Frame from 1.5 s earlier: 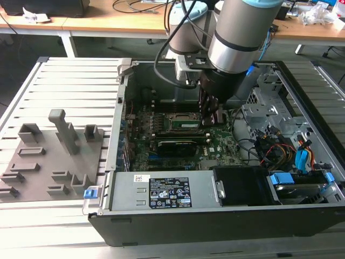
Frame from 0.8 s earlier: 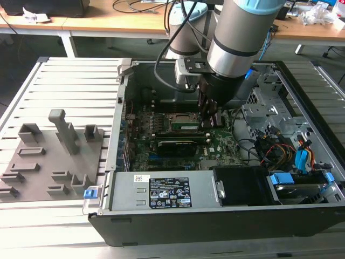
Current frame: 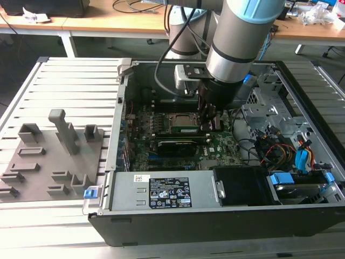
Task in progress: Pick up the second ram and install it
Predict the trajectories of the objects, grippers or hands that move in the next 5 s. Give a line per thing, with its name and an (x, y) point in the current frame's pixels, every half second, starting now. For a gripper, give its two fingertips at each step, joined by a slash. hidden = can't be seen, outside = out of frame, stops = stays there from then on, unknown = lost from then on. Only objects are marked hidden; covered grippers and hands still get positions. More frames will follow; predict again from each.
green RAM stick: (197, 129) (197, 131) (196, 132) (196, 134) (196, 135) (195, 136) (195, 138) (194, 139) (192, 139) (190, 137) (187, 135)
gripper: (201, 132)/(201, 134) (201, 134)/(201, 135) (200, 135)/(201, 137) (200, 136)/(200, 138) (200, 138)/(200, 139) (199, 140)/(200, 141) (199, 141)/(199, 142) (199, 142)/(199, 143) (199, 142)/(199, 143) (195, 136)/(196, 137) (188, 134)/(189, 135)

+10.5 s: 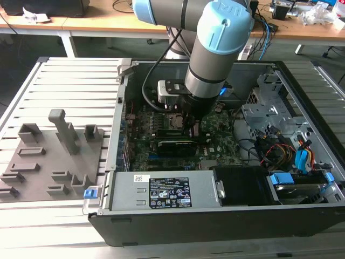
gripper: (185, 137)/(185, 138) (185, 137)/(185, 138) (184, 138)/(185, 139) (184, 136)/(185, 140) (185, 130)/(186, 133) (187, 125)/(187, 125) (187, 124)/(187, 125) (187, 124)/(187, 125) (200, 125)/(200, 125) (204, 128)/(204, 129) (204, 132)/(204, 132)

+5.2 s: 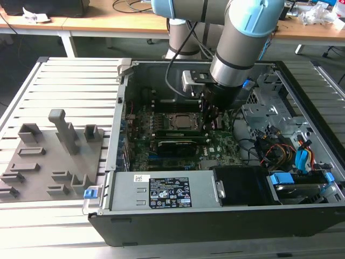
gripper: (204, 133)/(204, 133) (201, 132)/(201, 132) (184, 132)/(184, 132) (172, 133)/(172, 133) (171, 132)/(171, 132) (171, 129)/(172, 129) (166, 131)/(166, 131) (164, 133)/(164, 133) (168, 131)/(168, 131) (180, 129)/(180, 129) (181, 118)/(181, 118)

